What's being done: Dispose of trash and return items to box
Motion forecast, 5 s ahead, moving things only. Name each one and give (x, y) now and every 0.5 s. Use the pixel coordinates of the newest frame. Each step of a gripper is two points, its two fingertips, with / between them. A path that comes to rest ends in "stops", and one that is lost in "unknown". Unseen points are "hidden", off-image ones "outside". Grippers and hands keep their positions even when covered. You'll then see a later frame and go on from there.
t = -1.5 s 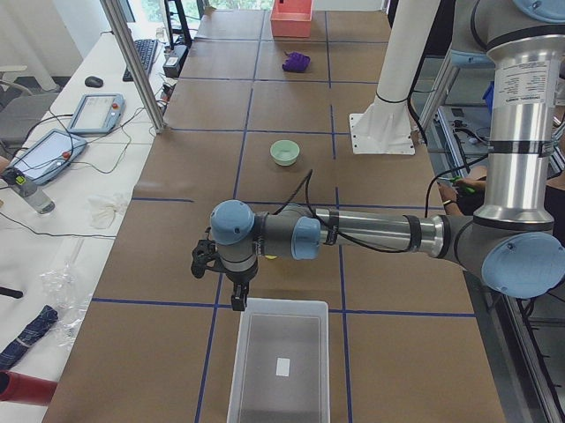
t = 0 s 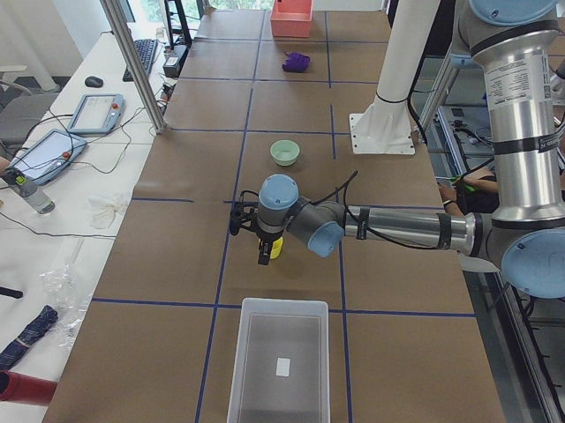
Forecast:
yellow cup: (271, 247) (271, 247) (271, 247) (271, 247) (271, 247) (271, 246) (276, 227) (276, 209) (259, 204) (235, 211) (226, 227)
robot's left gripper: (262, 260)/(267, 233) (268, 262)/(271, 236) (268, 261)/(270, 236) (264, 261)/(267, 238) (267, 259)/(270, 240) (269, 254)/(270, 248) (277, 237)/(277, 236) (276, 213)/(276, 212) (261, 211)/(261, 210) (224, 218)/(224, 217) (209, 235)/(210, 234)
robot's right gripper: (281, 2)/outside (280, 2)/outside (279, 1)/outside (279, 1)/outside (279, 1)/outside (279, 2)/outside (279, 6)/(279, 0) (277, 13)/(279, 7) (278, 30)/(280, 24) (284, 47)/(286, 41) (294, 62)/(295, 54)

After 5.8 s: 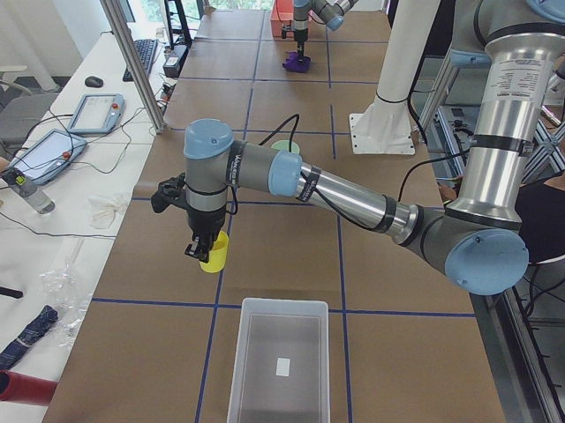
yellow cup: (213, 252) (220, 276) (229, 299) (262, 319) (271, 321) (280, 324) stops
purple cloth: (297, 62) (292, 56) (287, 49) (279, 30) (272, 20) (266, 10) (262, 4) (260, 2) (262, 1) (266, 0) (275, 2)
robot's left gripper: (205, 261)/(206, 260) (203, 280)/(204, 280) (220, 310)/(220, 309) (256, 330)/(256, 329) (278, 339)/(278, 338) (279, 333)/(280, 332) (280, 333)/(281, 332) (275, 338)/(280, 325) (255, 327)/(269, 298) (232, 286)/(244, 257) (226, 236)/(234, 210)
robot's right gripper: (301, 66)/(301, 60) (299, 59)/(299, 58) (292, 42)/(292, 42) (284, 22)/(284, 22) (276, 5)/(276, 5) outside outside outside outside outside outside

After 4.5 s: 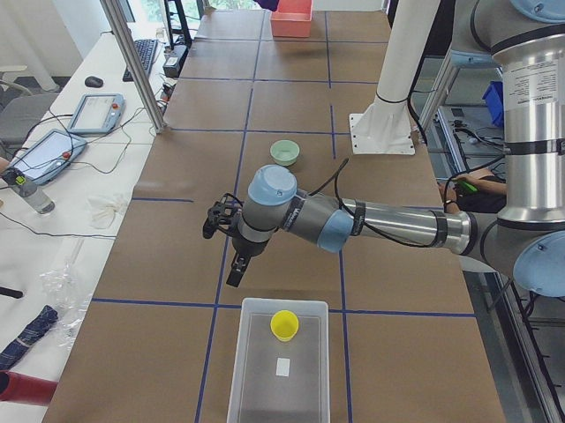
light green bowl: (284, 152) hidden hidden hidden (284, 152) (284, 152) (284, 152) (284, 152) (282, 143) (277, 137) (257, 150)
purple cloth: (267, 0) (276, 3) (285, 5) (292, 9) (293, 15) stops
robot's left gripper: (232, 283)/(243, 254) (227, 233)/(234, 207) (240, 203)/(243, 180) (256, 180)/(256, 158) (273, 169)/(271, 149) (285, 166)/(282, 147) (289, 172)/(285, 156) (289, 171)/(286, 159) (289, 161)/(289, 161) (280, 147)/(280, 146) (257, 156)/(257, 155)
robot's right gripper: outside outside outside outside outside outside outside stops

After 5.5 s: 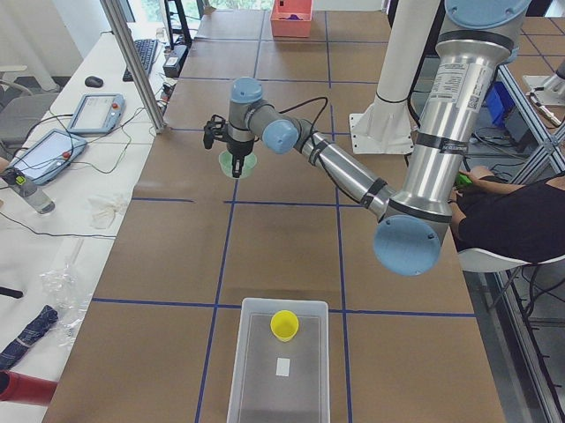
light green bowl: (237, 163) (243, 223) (248, 282) (255, 336) (271, 371) (281, 395) stops
robot's left gripper: (237, 177)/(237, 177) (225, 219)/(225, 219) (223, 292)/(223, 291) (254, 361)/(255, 360) (277, 393)/(277, 392) (271, 406)/(276, 387) (249, 392)/(260, 355) (248, 346)/(252, 310) (252, 314)/(254, 280) (252, 307)/(255, 275) (248, 304)/(252, 273)

